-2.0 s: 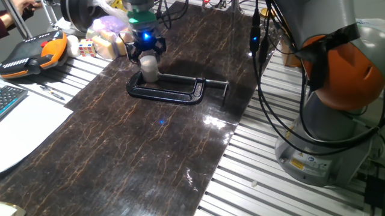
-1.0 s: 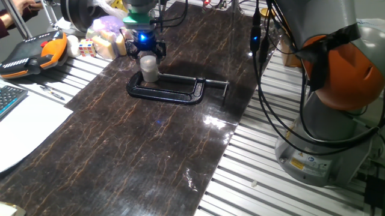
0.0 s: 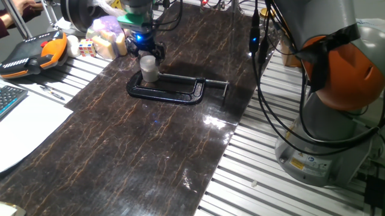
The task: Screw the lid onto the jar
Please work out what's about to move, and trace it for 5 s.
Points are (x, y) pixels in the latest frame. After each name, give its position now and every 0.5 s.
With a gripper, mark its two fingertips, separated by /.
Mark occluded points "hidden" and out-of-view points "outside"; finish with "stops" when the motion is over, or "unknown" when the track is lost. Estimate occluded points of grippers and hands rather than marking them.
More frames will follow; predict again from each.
gripper: (140, 60)/(157, 64) (140, 60)/(157, 65) (141, 60)/(156, 65) (139, 58)/(158, 65) (138, 59)/(159, 63) (138, 60)/(159, 62) (137, 61)/(159, 60) (137, 62)/(159, 59) (137, 63)/(159, 58) stops

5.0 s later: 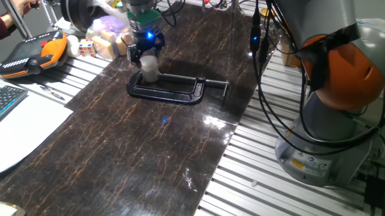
gripper: (139, 65)/(157, 56) (140, 66)/(156, 55) (141, 67)/(155, 55) (143, 68)/(153, 55) stops

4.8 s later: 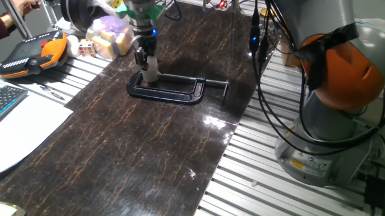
gripper: (145, 69)/(152, 58) (144, 68)/(153, 58) (143, 68)/(154, 58) (142, 68)/(155, 59) (141, 67)/(156, 60) (140, 66)/(157, 61) (140, 65)/(157, 62) (139, 64)/(157, 63) stops

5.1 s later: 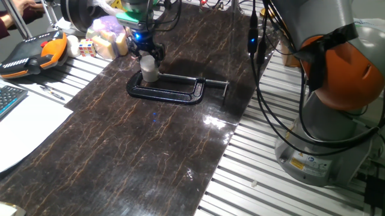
gripper: (141, 61)/(157, 66) (141, 61)/(156, 66) (139, 59)/(158, 65) (138, 59)/(158, 64) (137, 60)/(158, 62) (136, 61)/(159, 60) (136, 63)/(158, 59) (137, 64)/(158, 58) stops

